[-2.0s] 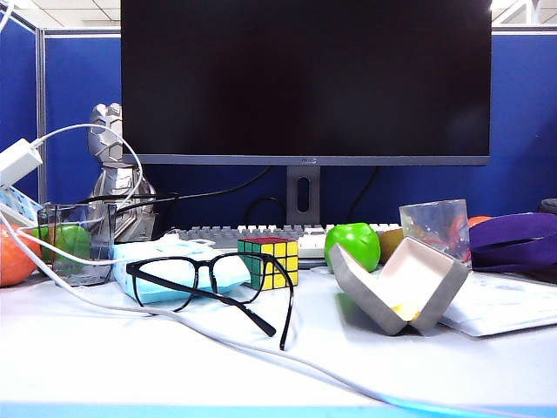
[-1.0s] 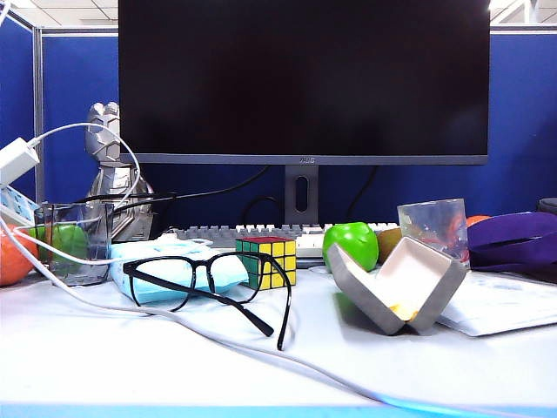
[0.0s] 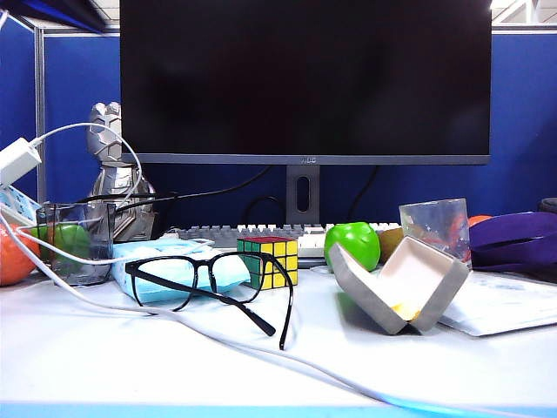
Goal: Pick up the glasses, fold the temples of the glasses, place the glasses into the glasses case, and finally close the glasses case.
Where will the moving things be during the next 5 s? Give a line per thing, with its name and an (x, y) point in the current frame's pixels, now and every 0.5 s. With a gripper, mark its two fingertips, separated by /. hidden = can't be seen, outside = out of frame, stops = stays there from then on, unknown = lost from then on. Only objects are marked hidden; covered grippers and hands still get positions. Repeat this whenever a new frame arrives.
black-framed glasses: (211, 286) (211, 286) (209, 286) (197, 285) (197, 285) (197, 284) (197, 281) (198, 285) (187, 285) (183, 294) (188, 292)
robot's left gripper: (118, 38)/(119, 38) (196, 175)/(208, 173) (193, 236)/(200, 240) (197, 272)/(204, 277) (203, 273)/(203, 274) (193, 268)/(203, 276) (194, 251)/(204, 259) (206, 228)/(211, 235) (203, 271)/(207, 280) (213, 240)/(218, 248) (200, 253)/(204, 260)

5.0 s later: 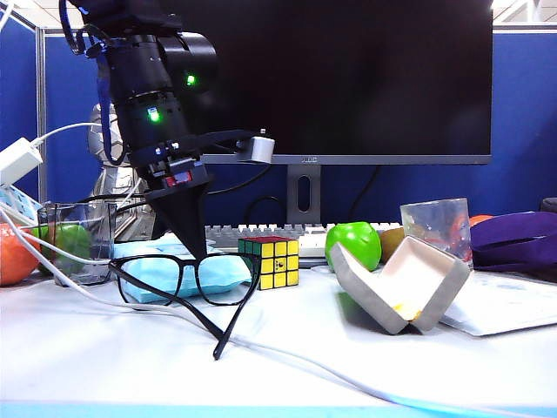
black-framed glasses: (188, 292) (188, 292) (187, 292) (201, 269) (246, 180) (309, 51) hidden hidden hidden hidden hidden
robot's left gripper: (200, 253)/(204, 260) (198, 270)/(201, 278) (191, 284)/(193, 292) (194, 284)/(194, 286) (243, 198)/(244, 197) (342, 15)/(343, 7) outside outside outside outside outside

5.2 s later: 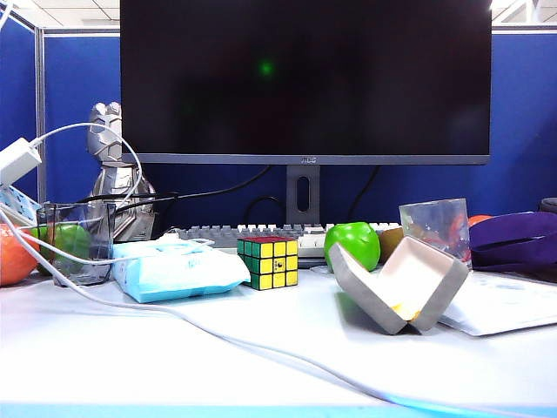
black-framed glasses: hidden hidden hidden hidden hidden hidden hidden (398, 214) (378, 224) (376, 232) (377, 247)
robot's left gripper: outside outside outside outside outside outside (420, 125)/(424, 120) (408, 220)/(413, 217) (377, 226)/(382, 223) (378, 235)/(383, 232) (383, 261)/(388, 258)

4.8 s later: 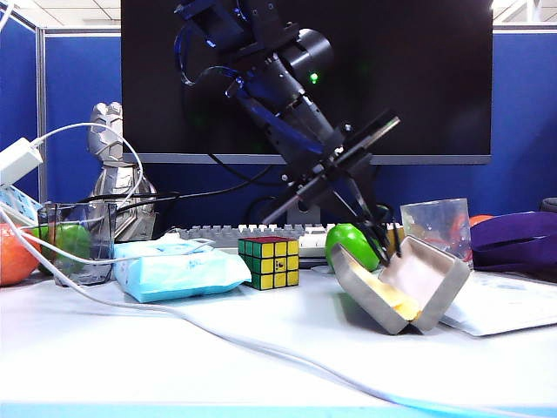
black-framed glasses: (377, 235) (378, 259) (392, 273) (395, 280) stops
robot's left gripper: (380, 238)/(384, 235) (380, 268)/(385, 264) (374, 273)/(397, 257) (368, 236)/(389, 220) (311, 217)/(327, 211) (266, 200)/(274, 198) (238, 109)/(245, 107) (238, 70)/(245, 67) stops
robot's right gripper: outside outside outside outside outside (385, 108)/(407, 125) (373, 194)/(395, 207) (376, 237)/(399, 248) (363, 258)/(386, 268) (363, 266)/(386, 276) (361, 231)/(394, 243)

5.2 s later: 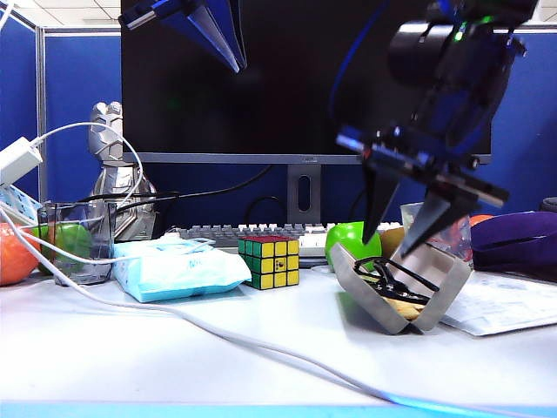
black-framed glasses: (394, 281) (397, 283) (389, 275) (375, 262) (369, 263) (380, 278) (374, 277) (383, 280) (379, 281) (374, 281) (365, 279)
gray glasses case: (401, 286) (404, 287) (403, 286) (400, 285) (399, 285) (399, 285) (393, 284) (397, 285) (391, 284) (388, 284) (384, 284)
robot's right gripper: (365, 244)/(399, 257) (368, 270)/(398, 281) (372, 277)/(376, 279) (357, 254)/(360, 255) (351, 253)/(355, 255) (359, 273)/(362, 275) (349, 266)/(352, 268) (325, 254)/(355, 273) (336, 259)/(365, 275) (355, 270)/(358, 272) (337, 260)/(339, 262)

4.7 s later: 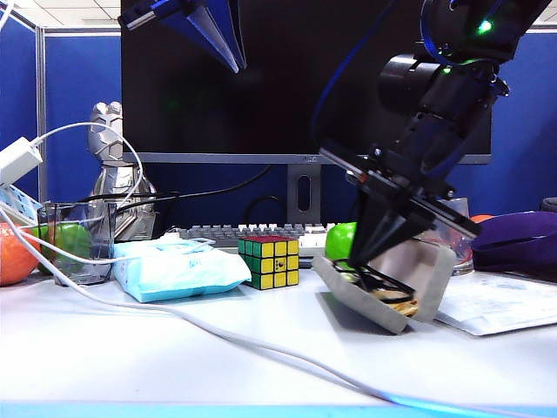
black-framed glasses: (372, 280) (361, 278) (349, 277) (340, 276) (341, 274) (344, 260) (350, 247) (357, 252) (363, 270) (365, 276) (378, 278)
gray glasses case: (387, 284) (381, 285) (372, 285) (362, 285) (359, 286) (364, 285) (371, 283) (377, 282) stops
robot's right gripper: (350, 268)/(352, 269) (334, 258)/(336, 259) (329, 269)/(332, 271) (311, 264)/(313, 266) (293, 264)/(313, 282) (305, 261)/(307, 263) (326, 258)/(328, 259) (328, 246)/(343, 254) (340, 254)/(351, 258) (344, 275)/(346, 276) (348, 265)/(350, 266)

